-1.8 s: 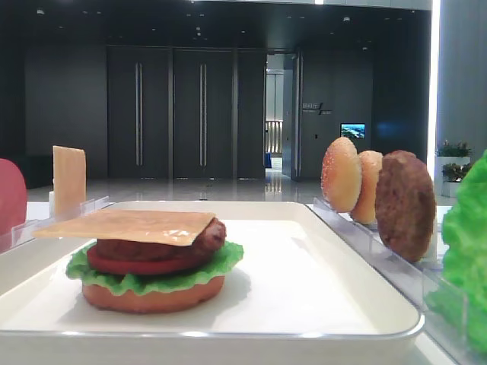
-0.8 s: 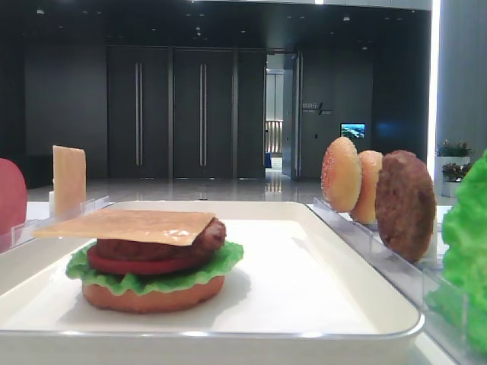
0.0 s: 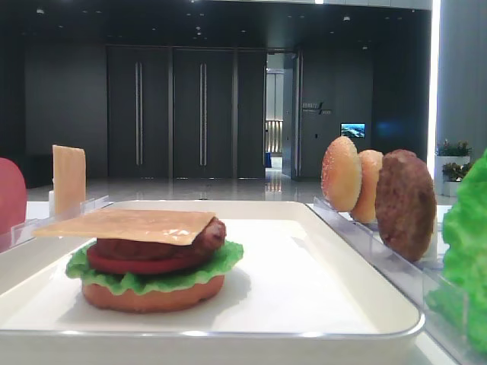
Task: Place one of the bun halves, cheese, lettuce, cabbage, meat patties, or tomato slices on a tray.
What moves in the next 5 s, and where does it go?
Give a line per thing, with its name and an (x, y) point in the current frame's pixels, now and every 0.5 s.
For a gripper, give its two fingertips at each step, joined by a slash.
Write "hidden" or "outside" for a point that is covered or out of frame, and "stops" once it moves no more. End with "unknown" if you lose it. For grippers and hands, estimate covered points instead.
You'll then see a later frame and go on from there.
robot's right gripper: outside outside outside outside (456, 97)/outside (358, 82)/(400, 93) (292, 69)/(332, 84) (299, 97)/(337, 109) (321, 98)/(359, 108) (317, 120)/(355, 130) (312, 137)/(349, 147)

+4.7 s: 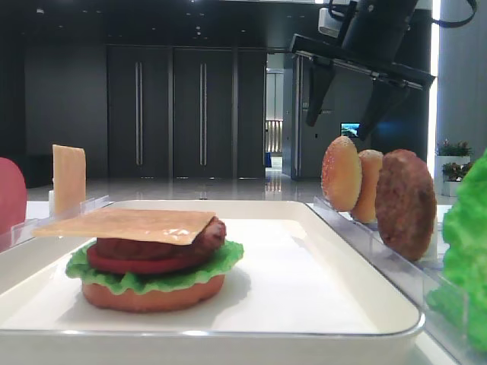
sesame bun top: (341, 174) (341, 174) (341, 174) (341, 174) (341, 174) (341, 174) (341, 174) (339, 168) (332, 137) (325, 105) (272, 77)
robot's right gripper: (315, 128)/(352, 138) (311, 149)/(348, 159) (312, 151)/(346, 160) (315, 152)/(348, 160) (316, 155)/(349, 162) (321, 159)/(348, 164) (328, 162)/(344, 165) (328, 159)/(343, 162) (329, 142)/(344, 146) (311, 86)/(326, 93) (257, 45)/(273, 60)

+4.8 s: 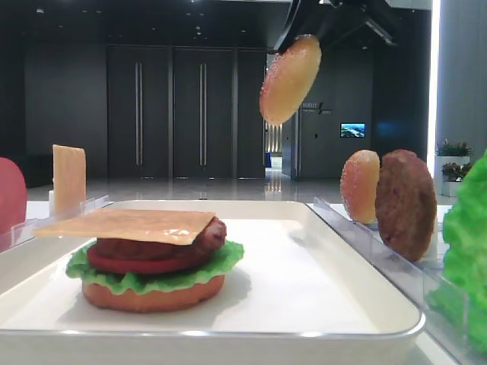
sesame bun top: (290, 80) (245, 73) (157, 52) (116, 74) (114, 125) (119, 154) (123, 166) (127, 172) (139, 184) (151, 196) (157, 202)
robot's right gripper: (275, 51)/(290, 63) (231, 33)/(247, 53) (141, 2)/(161, 33) (109, 20)/(129, 49) (105, 86)/(125, 112) (119, 116)/(137, 141) (120, 123)/(138, 147) (121, 125)/(139, 148) (114, 118)/(154, 167) (139, 146)/(199, 199) (183, 108)/(236, 149)

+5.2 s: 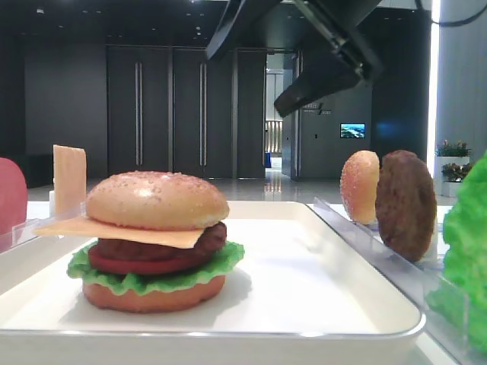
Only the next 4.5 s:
robot's right gripper: (223, 62)/(271, 101) (382, 46)/(427, 68) outside outside outside outside outside outside outside outside

